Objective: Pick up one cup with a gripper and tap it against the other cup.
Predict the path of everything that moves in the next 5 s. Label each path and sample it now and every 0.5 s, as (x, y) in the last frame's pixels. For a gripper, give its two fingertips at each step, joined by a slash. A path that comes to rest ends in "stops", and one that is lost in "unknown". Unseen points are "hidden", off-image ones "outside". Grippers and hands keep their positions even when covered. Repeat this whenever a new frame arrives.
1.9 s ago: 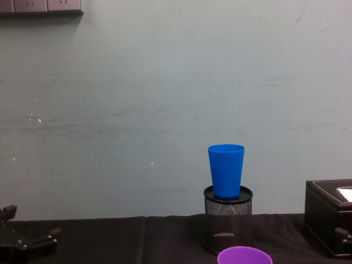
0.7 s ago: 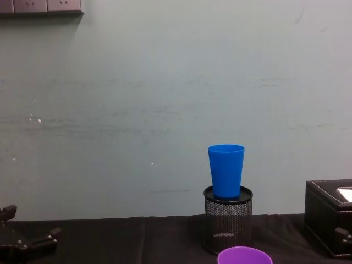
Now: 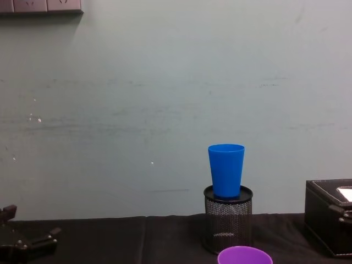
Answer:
purple plastic cup: (245, 260) (245, 260) (245, 260) (245, 260) (245, 260) (245, 260) (244, 260) (244, 257) (245, 242) (244, 209) (244, 178)
robot's right gripper: (332, 211)/outside (326, 235)/outside outside outside/(294, 261) outside/(271, 255) outside/(259, 251) outside/(255, 250) outside/(251, 253) (225, 236)/(251, 216) (226, 176)/(252, 161) (223, 161)/(250, 146)

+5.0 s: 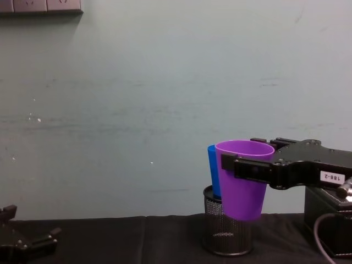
purple plastic cup: (244, 178) (244, 178) (244, 178) (244, 178) (244, 178) (244, 178) (244, 178) (244, 178) (244, 178) (244, 178) (244, 194)
robot's right gripper: (223, 161)/(250, 146) (223, 160)/(250, 146) (223, 160)/(250, 146) (223, 160)/(250, 146) (223, 160)/(250, 146) (223, 160)/(250, 146) (223, 160)/(250, 146) (223, 160)/(250, 146) (223, 160)/(250, 146) (223, 160)/(250, 146) (224, 176)/(250, 162)

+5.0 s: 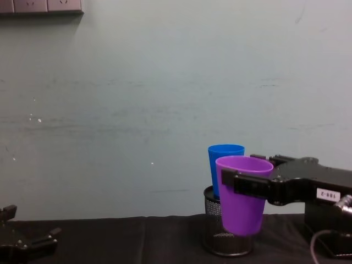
purple plastic cup: (244, 194) (242, 197) (235, 191) (232, 187) (231, 181) (229, 175) (229, 170) (230, 167) stops
robot's right gripper: (224, 176)/(250, 162) (223, 180)/(249, 169) (216, 173)/(241, 163) (215, 170)/(240, 161) (214, 165)/(239, 156) (214, 159)/(239, 151) (213, 153)/(238, 146) stops

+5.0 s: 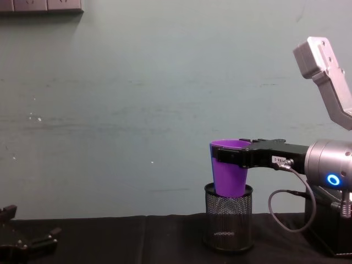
purple plastic cup: (230, 167) (230, 167) (230, 167) (230, 167) (230, 167) (230, 172) (234, 190) (245, 217) (258, 246) (260, 255) (257, 257)
robot's right gripper: (215, 151)/(239, 144) (215, 151)/(239, 144) (215, 151)/(239, 144) (215, 151)/(239, 144) (215, 151)/(239, 144) (211, 154)/(236, 147) (212, 166)/(239, 157) (223, 202)/(252, 186) (239, 251)/(270, 231) outside/(268, 245) outside/(266, 249)

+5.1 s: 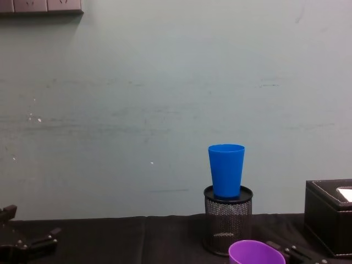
robot's right gripper: outside/(265, 249) outside/(268, 247) (227, 263)/(270, 235) (259, 210)/(307, 188) (321, 224)/outside (321, 237)/outside stops

